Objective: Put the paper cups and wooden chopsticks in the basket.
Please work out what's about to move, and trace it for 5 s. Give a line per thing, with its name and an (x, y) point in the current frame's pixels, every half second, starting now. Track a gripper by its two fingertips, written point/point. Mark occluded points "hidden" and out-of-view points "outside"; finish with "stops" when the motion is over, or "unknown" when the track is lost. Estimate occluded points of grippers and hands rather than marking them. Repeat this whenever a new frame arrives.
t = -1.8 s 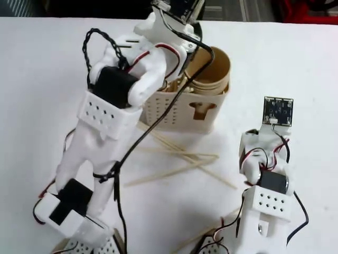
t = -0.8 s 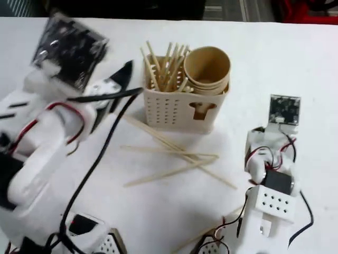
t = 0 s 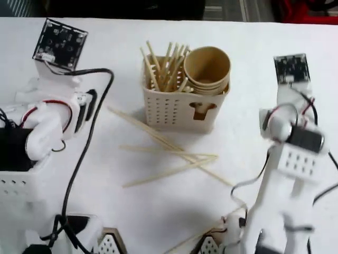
beige plastic basket: (184, 94) (184, 94) (166, 93) (150, 93) (132, 91) stops
stack of brown paper cups: (207, 71) (207, 71) (184, 67) (169, 74) (145, 76) stops
wooden chopstick: (148, 130) (148, 130) (147, 131) (148, 134) (147, 138) stops
left gripper: (94, 90)/(77, 85) (71, 114)/(57, 114) (69, 135)/(56, 136) (67, 135)/(55, 138) (67, 135)/(55, 138) (68, 136)/(56, 138) (68, 137)/(56, 139) stops
right gripper: (269, 116)/(276, 116) (246, 110)/(252, 110) (216, 110)/(222, 109) (198, 113)/(204, 111) (179, 114)/(185, 112) (182, 101)/(190, 101) (186, 87)/(197, 89) (187, 81)/(200, 84) (187, 83)/(197, 87) (186, 85)/(193, 87) (181, 86)/(187, 87)

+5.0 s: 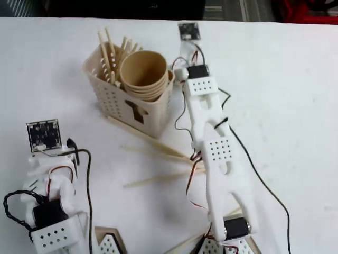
wooden chopstick: hidden hidden hidden (183, 108) (192, 107) (211, 108) (219, 119) (220, 138) stops
wooden chopstick: (171, 177) (171, 177) (171, 177) (171, 177) (171, 177) (171, 177) (171, 177) (171, 177) (171, 177) (171, 177) (172, 184)
right gripper: (181, 86)/(187, 87) (194, 96)/(201, 95) (208, 106)/(214, 104) (215, 115)/(222, 110) (209, 116)/(214, 111) (223, 123)/(228, 120) (243, 141)/(248, 137) (254, 157)/(260, 152) (228, 160)/(235, 151) (198, 168)/(203, 157) (193, 167)/(197, 158)

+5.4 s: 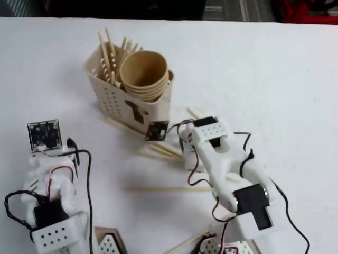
wooden chopstick: (177, 160) (185, 171) (185, 161) (145, 103) (106, 44) (100, 36) (93, 39) (82, 43) (77, 51) (72, 60) (71, 61)
wooden chopstick: (194, 164) (203, 174) (198, 165) (154, 107) (109, 49) (105, 36) hidden hidden hidden hidden (105, 70)
left gripper: (69, 139)/(57, 140) (70, 139)/(58, 140) (70, 139)/(58, 140) (70, 139)/(58, 140) (70, 139)/(58, 140) (70, 139)/(58, 140) (70, 139)/(58, 140) (70, 139)/(58, 140) (70, 139)/(58, 140) (70, 139)/(58, 140) (61, 138)/(49, 141)
right gripper: (190, 166)/(193, 159) (204, 177)/(206, 173) (211, 171)/(213, 167) (167, 123)/(171, 119) (124, 74)/(128, 71) (93, 32)/(102, 29) (80, 27)/(95, 23) (80, 49)/(96, 39) (77, 60)/(94, 48) (74, 71)/(91, 57) (50, 90)/(63, 76)

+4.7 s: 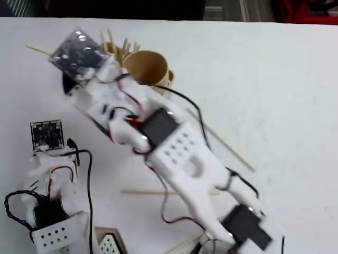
wooden chopstick: (71, 61) (71, 61) (73, 61) (73, 61) (73, 61) (73, 61) (73, 61) (109, 69) (119, 73) stops
left gripper: (70, 139)/(58, 140) (55, 138)/(43, 141) (55, 138)/(43, 141) (46, 124)/(28, 131) (36, 104)/(17, 114) (35, 86)/(15, 95) (40, 60)/(17, 66) (95, 30)/(72, 32) (99, 36)/(79, 38) (80, 71)/(58, 72) (87, 109)/(69, 108)
right gripper: (64, 71)/(80, 58) (40, 103)/(51, 87) (66, 63)/(78, 52) (101, 75)/(112, 65) (185, 92)/(198, 86) (233, 112)/(248, 108) (232, 131)/(246, 127) (231, 134)/(245, 130) (234, 136)/(247, 132) (221, 136)/(234, 127) (207, 130)/(218, 120)

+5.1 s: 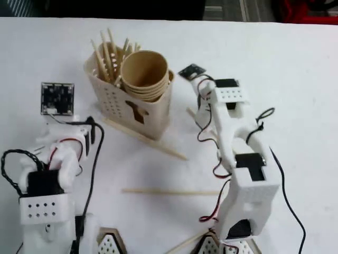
wooden chopstick: (221, 140) (222, 139) (239, 139) (256, 139) (274, 149) (286, 159) (285, 164) (287, 167) (288, 169) (287, 174) (288, 173)
wooden chopstick: (173, 192) (173, 192) (173, 192) (173, 192) (173, 192) (173, 192) (173, 191) (167, 185) (161, 179) (108, 62) (108, 25)
left gripper: (90, 117)/(72, 115) (94, 124)/(78, 124) (120, 142)/(107, 137) (147, 159)/(136, 150) (168, 183)/(162, 170) (182, 198)/(179, 184) (185, 198)/(182, 186) (179, 188)/(176, 180) (154, 151)/(151, 147) (112, 59)/(108, 57) (115, 8)/(109, 6)
right gripper: (204, 128)/(214, 119) (206, 122)/(211, 119) (225, 123)/(230, 119) (245, 123)/(250, 120) (263, 130)/(268, 127) (274, 137)/(278, 134) (274, 143)/(278, 140) (275, 146)/(280, 144) (276, 148)/(281, 146) (275, 151)/(279, 149) (277, 153)/(281, 150)

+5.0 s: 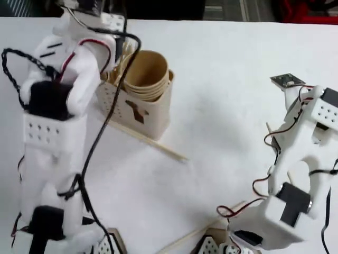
wooden chopstick: (288, 173) (289, 171) (282, 163) (257, 124) (223, 71) (169, 36) (125, 36) (102, 58) (104, 70) stops
wooden chopstick: (108, 25) (105, 34) (106, 64) (107, 70) (107, 70) (107, 70) hidden (107, 70) stops
left gripper: (115, 8)/(109, 6) (112, 6)/(101, 4) (92, 26)/(63, 23) (67, 60)/(32, 63) (48, 82)/(12, 92) (64, 103)/(31, 112) (73, 115)/(44, 124) (78, 122)/(52, 132) stops
right gripper: (277, 153)/(281, 150) (279, 156)/(285, 153) (274, 146)/(280, 144) (254, 111)/(260, 111) (223, 53)/(230, 54) (168, 15)/(177, 16) (119, 17)/(128, 18) (96, 31)/(110, 23) (127, 94)/(142, 82) (155, 150)/(165, 138) (162, 159)/(171, 146)

